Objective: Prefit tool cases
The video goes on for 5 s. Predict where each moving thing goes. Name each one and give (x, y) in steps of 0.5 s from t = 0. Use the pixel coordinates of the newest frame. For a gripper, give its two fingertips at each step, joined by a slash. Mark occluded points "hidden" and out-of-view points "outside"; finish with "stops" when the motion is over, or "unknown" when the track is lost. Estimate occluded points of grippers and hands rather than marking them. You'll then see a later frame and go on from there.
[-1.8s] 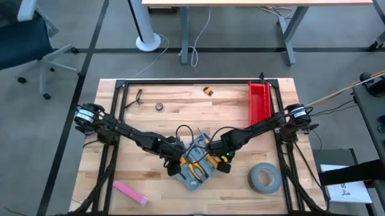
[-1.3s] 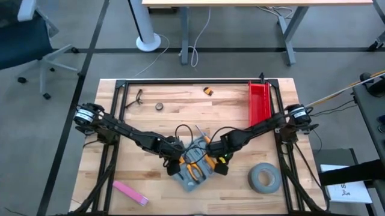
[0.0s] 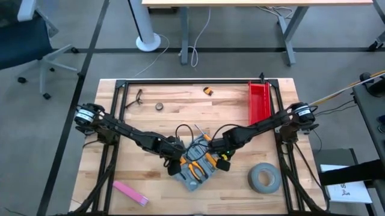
orange-handled screwdriver: (205, 136) (205, 136) (205, 136) (205, 136) (206, 137) (206, 137) (208, 139) (213, 151) (217, 161) stops
robot's right gripper: (223, 157)/(223, 157) (214, 150)/(215, 149) (207, 142)/(210, 137) (204, 137)/(207, 133) (205, 139)/(207, 136) (206, 141)/(207, 139) (208, 141)/(208, 141) (211, 153)/(211, 153) (219, 160)/(219, 160) (216, 152)/(216, 152) (210, 151)/(210, 151)

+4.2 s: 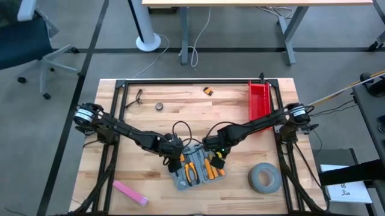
gray tool case: (196, 166) (196, 166) (196, 166) (196, 166) (196, 165) (197, 161) (199, 158) stops
orange-handled screwdriver: (217, 162) (217, 162) (217, 162) (217, 161) (217, 159) (217, 154) (217, 148) stops
robot's right gripper: (219, 157)/(220, 157) (213, 152)/(213, 152) (207, 152)/(207, 152) (206, 152)/(207, 152) (208, 150)/(208, 150) (210, 146)/(210, 146) (208, 140)/(208, 140) (213, 144)/(213, 144) (219, 152)/(219, 152) (221, 153)/(221, 153) (218, 149)/(218, 149)

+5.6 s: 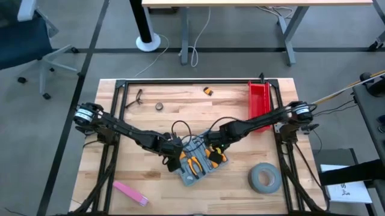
robot's left gripper: (176, 151)/(178, 158) (175, 151)/(178, 158) (175, 151)/(178, 158) (176, 151)/(178, 158) (179, 146)/(181, 153) (179, 139)/(182, 147) (180, 121)/(184, 129) (183, 109)/(188, 115) (186, 100)/(191, 105) (182, 106)/(187, 110) (182, 109)/(187, 112)
robot's right gripper: (216, 149)/(216, 149) (217, 148)/(217, 148) (215, 144)/(215, 144) (214, 138)/(214, 138) (214, 134)/(214, 132) (210, 121)/(214, 114) (211, 101)/(215, 95) (212, 91)/(217, 85) (210, 91)/(214, 86) (207, 92)/(211, 87) (210, 91)/(213, 86)

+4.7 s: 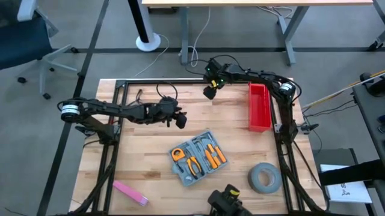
robot's right gripper: (208, 92)/(212, 87) (210, 92)/(213, 88) (205, 92)/(209, 87) (205, 92)/(208, 87) (208, 101)/(211, 96) (206, 101)/(208, 96) (206, 94)/(208, 89) (208, 97)/(210, 92) (208, 94)/(208, 94) (211, 96)/(211, 96) (211, 103)/(211, 103)

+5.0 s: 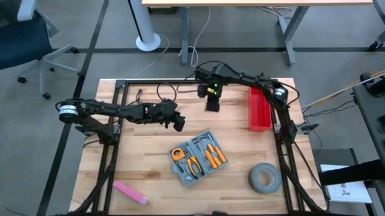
hex key set in orange holder: hidden hidden (197, 145) (191, 155) (186, 166) (182, 170) (182, 170) hidden hidden hidden hidden
robot's left gripper: (180, 114)/(185, 118) (182, 118)/(187, 123) (183, 130)/(187, 135) (175, 142)/(179, 147) (172, 146)/(176, 151) (160, 149)/(165, 153) (158, 153)/(164, 157) (161, 155)/(166, 159) (161, 155)/(166, 160) (156, 153)/(161, 158) (151, 156)/(155, 161)
robot's right gripper: (211, 103)/(211, 103) (205, 122)/(205, 122) (200, 143)/(200, 143) (192, 157)/(192, 157) (188, 166)/(188, 166) (183, 166)/(183, 166) (183, 163)/(183, 163) (186, 164)/(185, 160) (188, 168)/(185, 161) (185, 171)/(183, 167) (183, 170)/(181, 168)

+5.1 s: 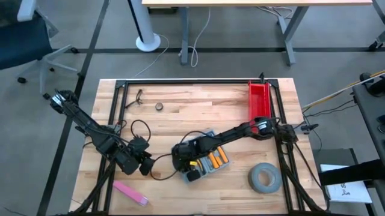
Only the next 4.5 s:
gray tool case: (200, 157) (204, 153) (203, 153) (207, 151) (207, 150) (207, 149) stops
orange-handled screwdriver: (219, 149) (224, 147) (223, 147) (228, 146) stops
robot's left gripper: (151, 156)/(155, 161) (151, 156)/(155, 162) (152, 157)/(156, 162) (152, 157)/(156, 162) (152, 157)/(156, 162) (152, 157)/(156, 163) (156, 150)/(161, 155) (159, 132)/(166, 136) (155, 112)/(163, 116) (157, 106)/(163, 109)
robot's right gripper: (183, 169)/(182, 166) (182, 162)/(182, 160) (185, 161)/(185, 160) (187, 153)/(187, 152) (189, 152)/(189, 152) (188, 145)/(188, 144) (198, 139)/(198, 139) (206, 137)/(206, 132) stops

